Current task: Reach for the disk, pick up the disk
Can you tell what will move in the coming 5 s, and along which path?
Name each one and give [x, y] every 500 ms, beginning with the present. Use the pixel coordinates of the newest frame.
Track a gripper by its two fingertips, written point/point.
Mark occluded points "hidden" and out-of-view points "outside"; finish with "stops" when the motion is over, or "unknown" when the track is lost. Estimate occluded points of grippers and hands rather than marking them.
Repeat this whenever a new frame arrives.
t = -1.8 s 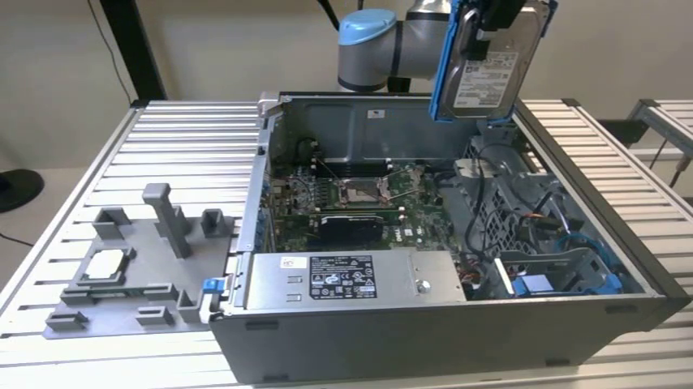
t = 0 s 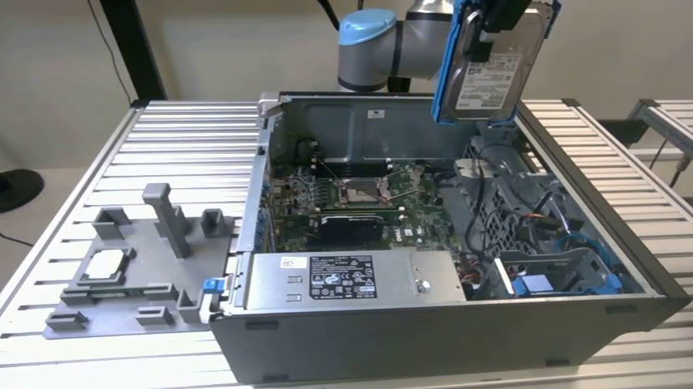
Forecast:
hard drive in blue caddy: [494, 63] [494, 63] [495, 64] [495, 64] [496, 65] [498, 66] [500, 68] [502, 70] [504, 72] [506, 73] [509, 76]
robot gripper: [478, 62]/[476, 56] [478, 62]/[477, 57] [479, 63]/[478, 57] [479, 63]/[478, 57] [480, 64]/[479, 58] [481, 66]/[480, 60] [483, 68]/[482, 62] [485, 70]/[484, 63] [487, 72]/[485, 65] [488, 73]/[487, 67] [490, 76]/[489, 69]

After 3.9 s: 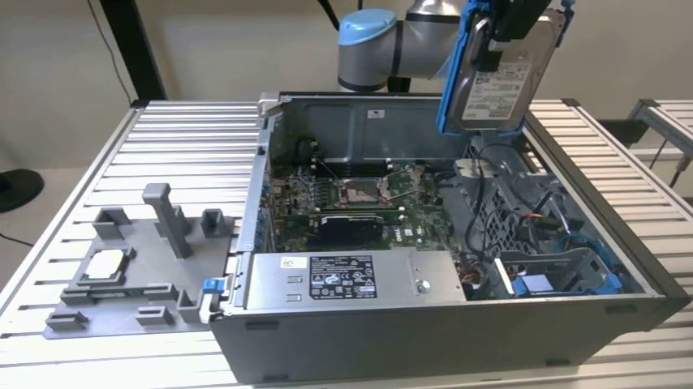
hard drive in blue caddy: [504, 71] [506, 73] [508, 75] [511, 78] [513, 81] [516, 84] [519, 86] [522, 89] [525, 92] [528, 95] [531, 98]
robot gripper: [486, 71]/[485, 65] [488, 73]/[487, 67] [490, 75]/[489, 69] [492, 78]/[491, 72] [495, 81]/[493, 74] [498, 84]/[495, 77] [501, 87]/[499, 80] [504, 91]/[502, 83] [507, 94]/[505, 86] [509, 97]/[507, 90] [512, 101]/[509, 93]

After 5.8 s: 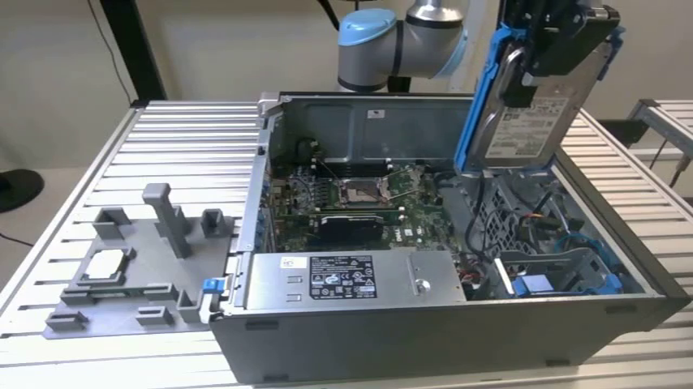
hard drive in blue caddy: [536, 103] [539, 105] [542, 108] [547, 112] [551, 115] [556, 119] [563, 123] [570, 128] [578, 133] [588, 139] [597, 146]
robot gripper: [516, 106]/[513, 98] [520, 109]/[516, 102] [523, 112]/[520, 105] [526, 116]/[523, 109] [530, 121]/[526, 113] [534, 125]/[531, 117] [541, 130]/[537, 121] [547, 134]/[543, 126] [557, 140]/[552, 131] [568, 147]/[562, 137] [579, 154]/[573, 143]

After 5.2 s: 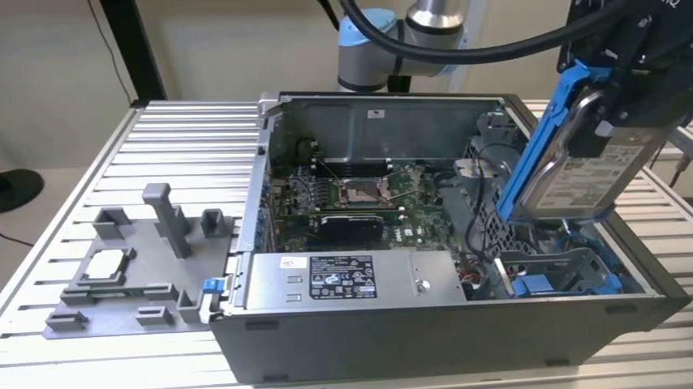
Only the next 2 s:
hard drive in blue caddy: [601, 148] [612, 155] [622, 162] [633, 169] [643, 176]
robot gripper: [584, 157]/[577, 146] [596, 164]/[588, 153] [608, 171]/[600, 159] [620, 179]/[611, 166] [632, 186]/[623, 173]

